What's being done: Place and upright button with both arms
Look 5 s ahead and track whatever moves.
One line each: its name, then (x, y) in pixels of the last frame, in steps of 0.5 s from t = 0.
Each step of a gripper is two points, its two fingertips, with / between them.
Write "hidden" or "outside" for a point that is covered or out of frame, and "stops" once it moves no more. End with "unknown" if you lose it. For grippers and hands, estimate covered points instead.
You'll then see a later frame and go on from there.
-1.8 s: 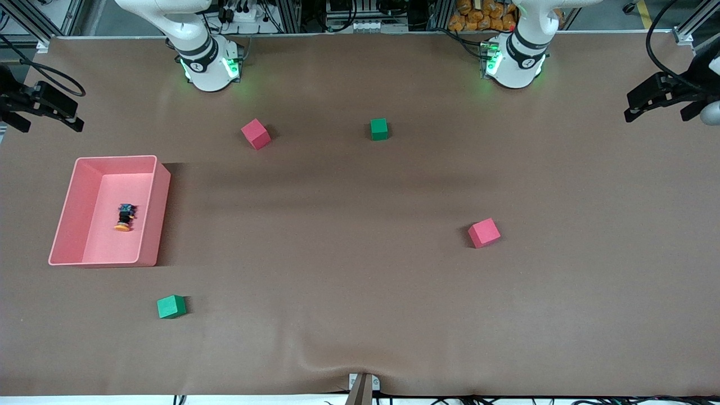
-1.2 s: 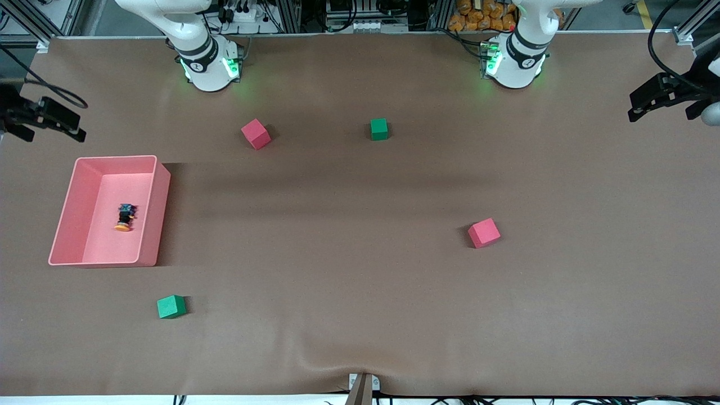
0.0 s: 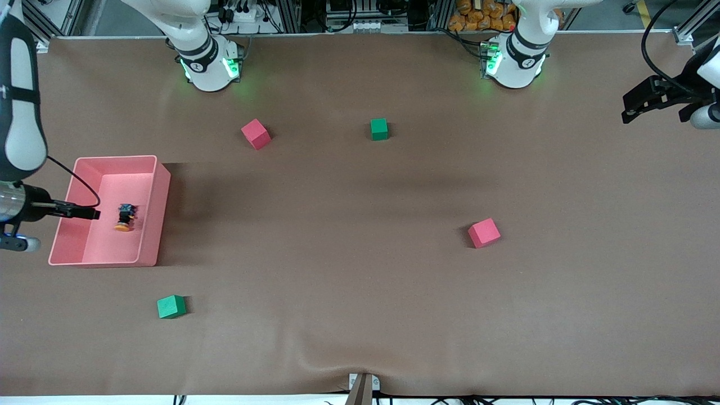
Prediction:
black push button with orange cap: (126, 217) (126, 217) (126, 217) (125, 217) (119, 217) (111, 218) (122, 219) (155, 219) (260, 220) (348, 214) (374, 200)
robot's left gripper: (629, 118)/(683, 115) (624, 119)/(677, 117) (623, 120)/(676, 119) (626, 120)/(679, 118) (626, 120)/(679, 118) (624, 121)/(677, 119) (623, 122)/(675, 120) (619, 124)/(671, 123) (617, 126)/(669, 125) (599, 134)/(648, 134) (561, 145)/(605, 147)
robot's right gripper: (64, 210)/(97, 215) (83, 215)/(113, 216) (96, 222)/(124, 221) (105, 221)/(133, 219) (112, 223)/(134, 222) (113, 225)/(123, 224) (94, 226)/(104, 224) (135, 227)/(147, 226) (255, 227)/(267, 227) (344, 219)/(354, 218) (368, 204)/(378, 203)

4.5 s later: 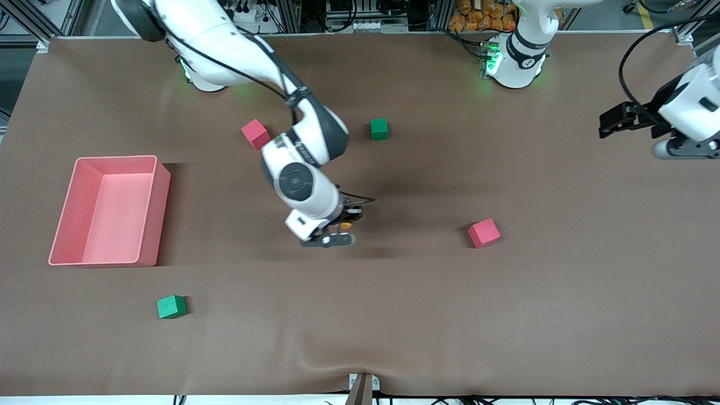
black push button with orange cap: (347, 215) (373, 201) (375, 196) (376, 196) (376, 196) (376, 196) hidden hidden hidden hidden hidden
robot's left gripper: (603, 134)/(651, 133) (563, 144)/(607, 146) (533, 150)/(575, 151) (513, 150)/(554, 153) (461, 165)/(498, 168) (411, 180)/(445, 183) (388, 184)/(419, 185) (367, 184)/(396, 184) (365, 190)/(393, 189) (364, 192)/(388, 191) (364, 191)/(386, 191)
robot's right gripper: (339, 220)/(350, 220) (367, 205)/(377, 204) (366, 205)/(387, 202) (342, 232)/(374, 230) (268, 254)/(303, 260) (160, 247)/(191, 264) (87, 207)/(121, 222) (47, 159)/(88, 171) (62, 134)/(104, 143) (47, 134)/(95, 137) (46, 125)/(95, 128)

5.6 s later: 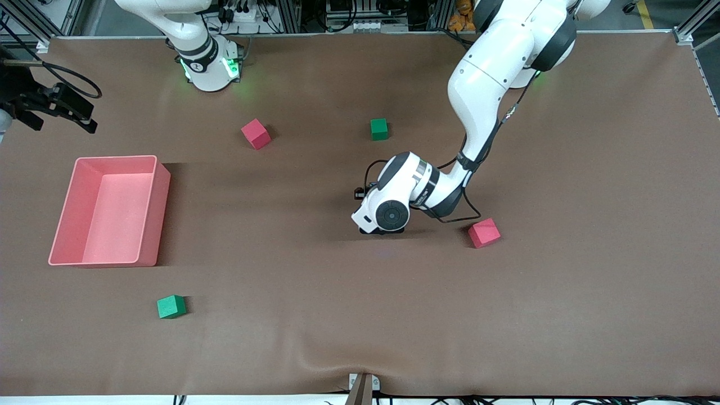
black push button with orange cap: hidden hidden hidden hidden (362, 218) (340, 217) (322, 210) (319, 206) (324, 206) (326, 204) (329, 203)
robot's left gripper: (366, 191)/(385, 190) (370, 191)/(382, 191) (364, 197)/(376, 195) (354, 207)/(367, 203) (348, 217)/(361, 213) (326, 221)/(339, 217) (310, 213)/(323, 210) (311, 214)/(324, 213) (320, 216)/(333, 215) (321, 213)/(334, 212) (325, 211)/(338, 210)

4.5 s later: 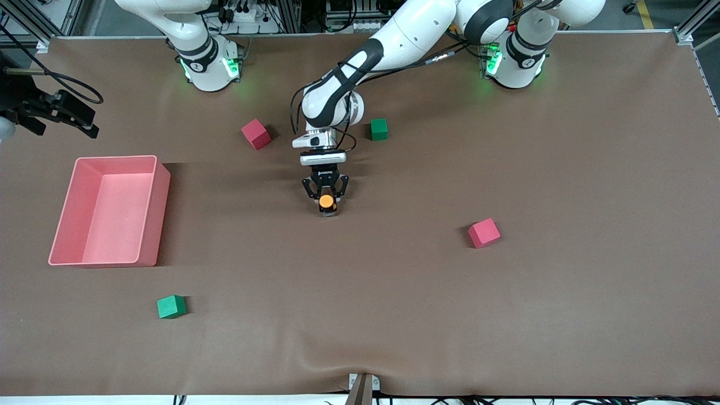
robot's left gripper: (322, 213)/(335, 212) (325, 211)/(338, 210) (315, 199)/(343, 194) (304, 165)/(331, 158) (304, 146)/(335, 138) (374, 149)/(414, 139) (500, 163)/(548, 153) (577, 174)/(629, 167) (621, 152)/(675, 152) (615, 129)/(666, 129) (615, 127)/(667, 127)

